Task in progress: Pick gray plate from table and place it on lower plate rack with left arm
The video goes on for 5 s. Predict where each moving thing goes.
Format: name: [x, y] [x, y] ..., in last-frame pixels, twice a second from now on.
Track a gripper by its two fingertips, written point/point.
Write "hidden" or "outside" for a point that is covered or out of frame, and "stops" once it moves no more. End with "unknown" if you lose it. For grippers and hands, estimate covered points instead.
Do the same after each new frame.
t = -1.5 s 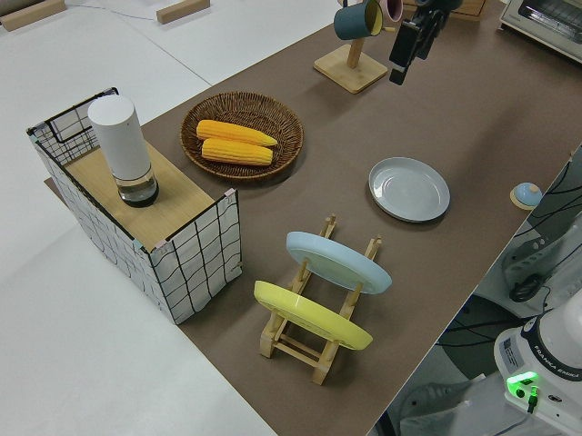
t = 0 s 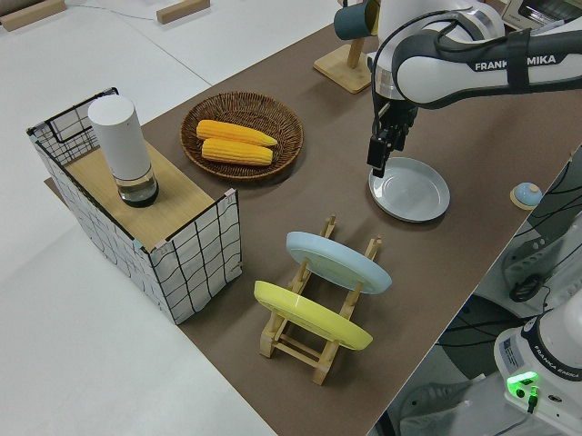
gray plate: [409, 189] [402, 183] [394, 177] [386, 174] [376, 180] [366, 187] [362, 198] [360, 211] [358, 223] stops
black robot gripper: [377, 174]/[397, 149] [376, 179]/[390, 161] [375, 183]/[382, 172] [373, 186]/[375, 181] [367, 181]/[370, 175] [361, 175]/[364, 170] [363, 180]/[365, 171] [366, 187]/[367, 173] [370, 188]/[371, 170] [386, 145]/[382, 137] [394, 95]/[409, 82]

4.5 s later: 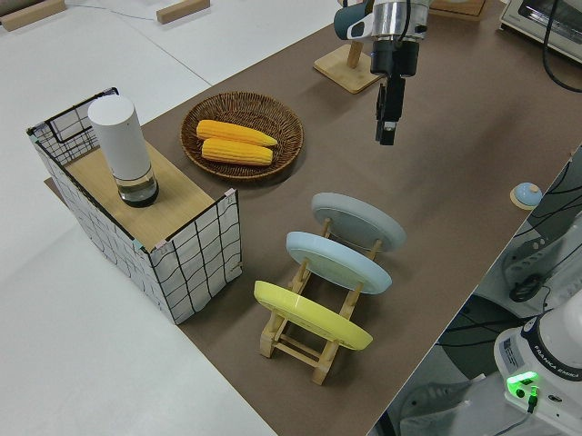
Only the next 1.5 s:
black robot gripper: [387, 143]/[383, 134] [394, 91]/[411, 78] [394, 74]/[418, 55] [393, 64]/[422, 41]

